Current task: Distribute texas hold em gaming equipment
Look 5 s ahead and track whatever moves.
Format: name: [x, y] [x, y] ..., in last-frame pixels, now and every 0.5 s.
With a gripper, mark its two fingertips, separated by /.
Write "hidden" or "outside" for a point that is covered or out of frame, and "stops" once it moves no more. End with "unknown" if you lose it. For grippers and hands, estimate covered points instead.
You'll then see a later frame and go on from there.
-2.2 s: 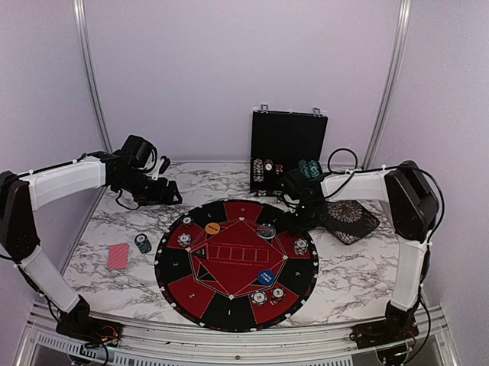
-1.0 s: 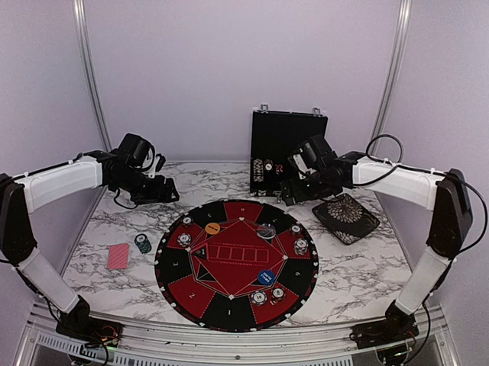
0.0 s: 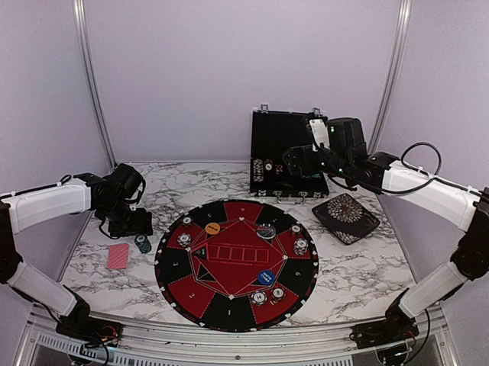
left gripper: [141, 236]/[151, 233] [138, 239]/[151, 238] [137, 242]/[150, 242] [136, 242]/[149, 241] [136, 242]/[148, 240] [136, 242]/[148, 240] [136, 241]/[149, 239] [138, 239]/[150, 237] [152, 236]/[163, 234] [185, 252]/[196, 251] [224, 284]/[235, 281]

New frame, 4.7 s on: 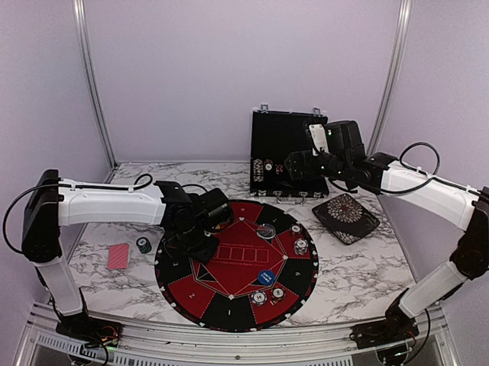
left gripper: [199, 261]/[209, 259] [236, 295]/[248, 292] [247, 313]/[259, 309] [251, 323]/[264, 319] [251, 325]/[265, 321] [251, 325]/[265, 321] [251, 325]/[266, 321] [250, 325]/[269, 321] [244, 311]/[262, 305] [198, 262]/[214, 258] [157, 232]/[172, 231]
right gripper: [285, 168]/[293, 179] [286, 167]/[294, 178] [288, 165]/[295, 177] [288, 165]/[295, 177] [288, 165]/[295, 177] [288, 165]/[295, 177] [288, 165]/[295, 177] [288, 165]/[295, 177] [287, 167]/[294, 179] [280, 173]/[288, 185] [273, 183]/[281, 194]

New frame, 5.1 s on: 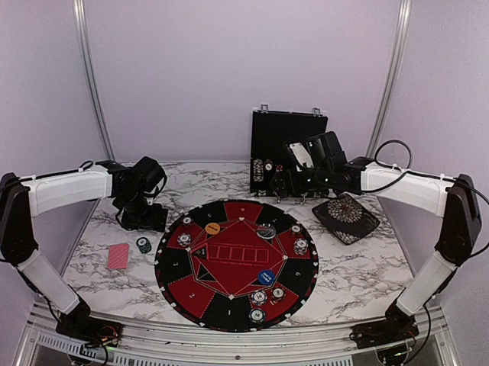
green poker chip stack: [143, 244] [143, 244] [143, 244] [143, 244] [143, 244] [143, 244] [143, 244] [143, 244] [143, 243] [144, 240] [153, 231]
left gripper: [149, 231]/[164, 230] [139, 239]/[156, 238] [137, 243]/[153, 242] [137, 245]/[152, 243] [137, 246]/[151, 244] [138, 246]/[151, 243] [138, 246]/[151, 243] [138, 246]/[151, 243] [138, 245]/[150, 242] [138, 242]/[151, 240] [147, 232]/[160, 231]

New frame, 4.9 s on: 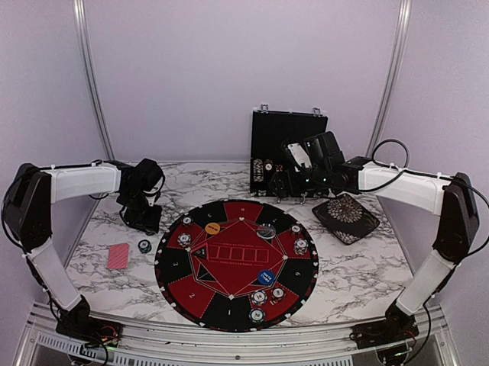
green poker chip stack: [151, 231] [166, 228] [171, 229] stops
left gripper: [144, 233]/[157, 231] [160, 230]/[173, 227] [165, 230]/[178, 228] [166, 231]/[179, 229] [165, 231]/[180, 230] [165, 232]/[181, 230] [165, 231]/[182, 229] [160, 232]/[177, 231] [151, 235]/[168, 235] [143, 238]/[159, 239] [138, 245]/[154, 244]

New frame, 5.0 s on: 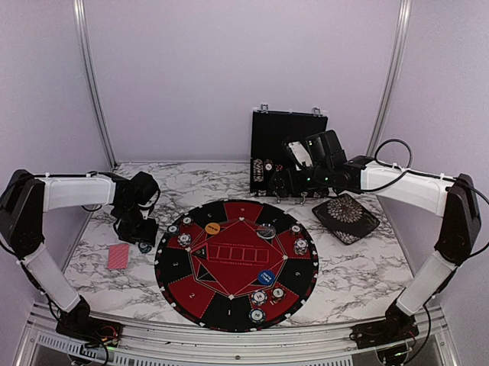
green poker chip stack: [144, 247] [144, 247] [144, 247] [144, 247] [145, 247] [148, 246] [163, 242] [193, 237] [230, 249] [243, 254] [243, 254]
left gripper: [138, 246]/[154, 245] [138, 247]/[154, 246] [137, 250]/[153, 249] [138, 250]/[152, 249] [139, 250]/[152, 249] [142, 248]/[155, 247] [157, 244]/[170, 243] [186, 240]/[199, 239] [224, 251]/[237, 251] [230, 251]/[243, 251] [212, 234]/[223, 230]
right gripper: [270, 185]/[278, 196] [270, 185]/[278, 196] [270, 185]/[278, 196] [270, 185]/[278, 196] [270, 185]/[278, 196] [270, 185]/[278, 196] [271, 185]/[279, 196] [273, 185]/[281, 195] [291, 189]/[299, 199] [292, 195]/[299, 205] [275, 206]/[284, 214]

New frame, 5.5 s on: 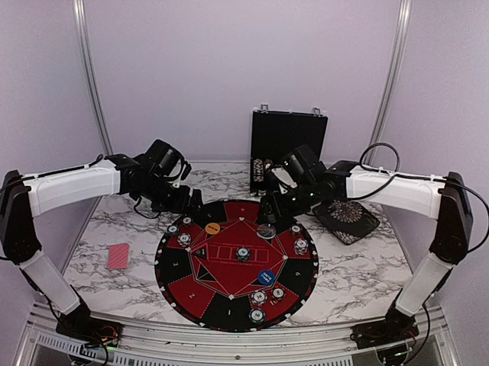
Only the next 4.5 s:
green poker chip stack: [243, 254] [243, 254] [243, 254] [243, 254] [243, 254] [249, 253] [265, 248] [273, 244] [280, 241] [281, 240]
left gripper: [192, 215]/[202, 207] [183, 210]/[190, 204] [177, 207]/[183, 201] [177, 207]/[183, 202] [177, 208]/[183, 202] [178, 208]/[183, 203] [179, 210]/[184, 204] stops
right gripper: [258, 219]/[267, 225] [241, 240]/[255, 246] [232, 254]/[248, 259] [234, 255]/[248, 259] [236, 255]/[248, 259] [242, 254]/[254, 257] [258, 248]/[271, 252] [267, 245]/[279, 248] [274, 241]/[287, 245] [275, 240]/[287, 244]

